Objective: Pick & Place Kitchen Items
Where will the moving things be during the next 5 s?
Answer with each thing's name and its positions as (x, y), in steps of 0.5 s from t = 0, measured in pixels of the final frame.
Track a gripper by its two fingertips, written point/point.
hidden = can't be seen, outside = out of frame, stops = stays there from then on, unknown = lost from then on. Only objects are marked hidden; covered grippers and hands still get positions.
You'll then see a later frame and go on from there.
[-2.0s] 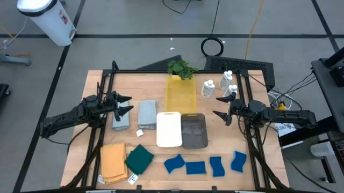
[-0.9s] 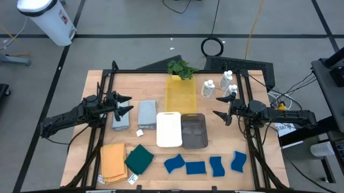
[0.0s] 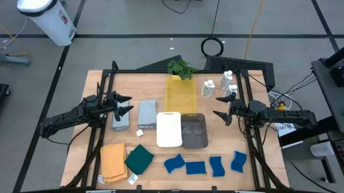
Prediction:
blue wavy sponge: (239, 161) (239, 161) (239, 161) (239, 161) (239, 161) (239, 162) hidden (230, 142) stops
robot's right gripper: (212, 113)/(215, 102) (216, 109)/(215, 100) (210, 128)/(206, 116) (191, 157)/(187, 142) (218, 159)/(228, 153) (227, 168)/(238, 166) (218, 154)/(227, 149) (222, 145)/(232, 141) (224, 144)/(233, 139) (223, 144)/(228, 135) (227, 145)/(235, 141)

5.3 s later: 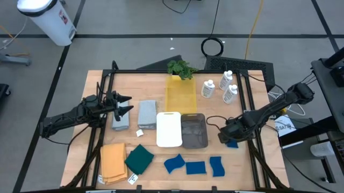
blue wavy sponge: (232, 139) (232, 139) (231, 139) (230, 138) (229, 136) (218, 129) (204, 128) (196, 128) (192, 128) (189, 128) (189, 128)
robot's right gripper: (227, 144)/(237, 142) (227, 141)/(238, 139) (231, 137)/(241, 136) (232, 136)/(238, 135) (228, 135)/(230, 135) (215, 130)/(215, 129) (201, 129)/(202, 128) (194, 130)/(194, 129) (189, 126)/(189, 126) (191, 130)/(192, 129) (192, 130)/(192, 129)

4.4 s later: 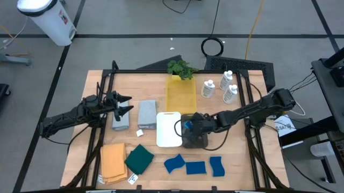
blue wavy sponge: (189, 128) (189, 128) (189, 129) (189, 128) (189, 129) (190, 130) (191, 135) (190, 135) (190, 133) stops
robot's right gripper: (191, 130)/(191, 129) (192, 130)/(192, 129) (191, 131)/(192, 130) (190, 134)/(193, 128) (190, 135)/(193, 129) (191, 136)/(194, 129) (191, 140)/(193, 134) (190, 140)/(193, 130) (186, 141)/(186, 132) (183, 140)/(183, 137) (183, 131)/(183, 131)

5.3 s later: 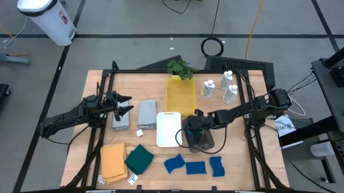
robot's right gripper: (186, 128)/(186, 128) (191, 138)/(191, 138) (213, 150)/(213, 150) (217, 143)/(217, 143) (208, 143)/(208, 143) (210, 150)/(210, 150) (198, 160)/(196, 157) (195, 173)/(191, 159) (210, 162)/(212, 154) (214, 160)/(215, 155) (216, 160)/(216, 156)

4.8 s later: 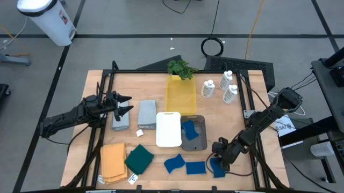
blue wavy sponge: (218, 167) (218, 167) (213, 164) (205, 154) (206, 131) (206, 108) (207, 90) (206, 102) (203, 114) (199, 124) (194, 133)
robot's right gripper: (215, 162)/(215, 157) (216, 158)/(215, 158) (212, 157)/(212, 156) (209, 146)/(209, 146) (197, 115)/(197, 115) (200, 96)/(200, 96) (216, 87)/(216, 87) (215, 97)/(215, 97) (211, 110)/(211, 110) (201, 124)/(201, 124) (193, 132)/(193, 132)

